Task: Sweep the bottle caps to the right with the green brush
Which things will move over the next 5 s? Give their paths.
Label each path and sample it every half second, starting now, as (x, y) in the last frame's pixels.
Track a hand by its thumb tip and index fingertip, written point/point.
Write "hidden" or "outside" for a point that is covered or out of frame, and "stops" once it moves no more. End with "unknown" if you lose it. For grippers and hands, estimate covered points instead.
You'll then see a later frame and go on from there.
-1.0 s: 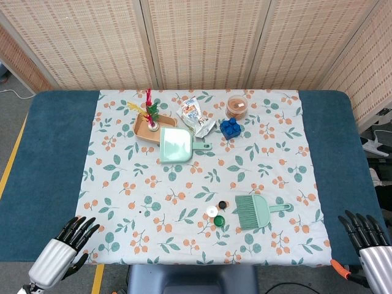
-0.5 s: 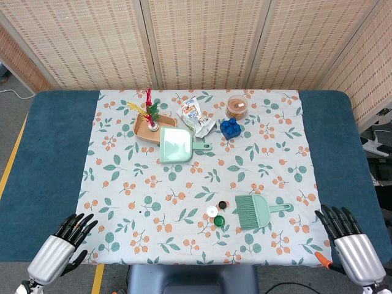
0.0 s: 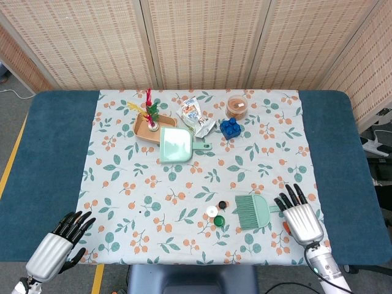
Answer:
green brush: (258, 211) (258, 211) (258, 211) (258, 211) (259, 212) (259, 209) (251, 214) (225, 222) (217, 223) (225, 215) (237, 205)
right robot hand: (284, 223)/(275, 199) (287, 214)/(281, 195) (281, 213)/(276, 196) (279, 213)/(273, 197) (278, 213)/(273, 198) (280, 209)/(273, 196) (274, 209)/(265, 197) (251, 210)/(254, 202) (235, 209)/(238, 203) (242, 202)/(244, 197) (255, 192)/(256, 188)

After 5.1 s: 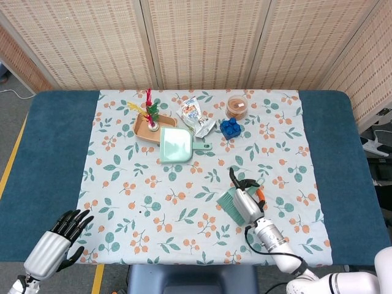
green brush: (239, 203) (259, 184) (286, 170) (286, 164) (256, 170) (252, 168) (274, 165) (298, 163) (300, 162) (263, 190) (245, 207)
white bottle cap: hidden (247, 173) (249, 168) (250, 167) hidden hidden hidden hidden hidden (294, 163) (294, 163)
black bottle cap: hidden hidden hidden hidden hidden (281, 169) (281, 169) hidden hidden (297, 171) (297, 171)
green bottle cap: hidden hidden hidden hidden (288, 176) (288, 176) (288, 176) hidden (303, 179) stops
left robot hand: (83, 247)/(93, 217) (84, 244)/(94, 214) (84, 243)/(95, 213) (86, 243)/(96, 213) (86, 242)/(97, 213) (84, 241)/(93, 210) (87, 240)/(96, 210) (88, 241)/(99, 212) (90, 243)/(101, 213) stops
right robot hand: (258, 190)/(259, 186) (278, 174)/(279, 169) (305, 162)/(306, 157) (310, 157)/(314, 152) (279, 163)/(284, 158) (271, 162)/(274, 158) (293, 161)/(296, 156) (318, 160)/(322, 155) (320, 160)/(319, 152) (281, 189)/(274, 177) (262, 208)/(255, 191)

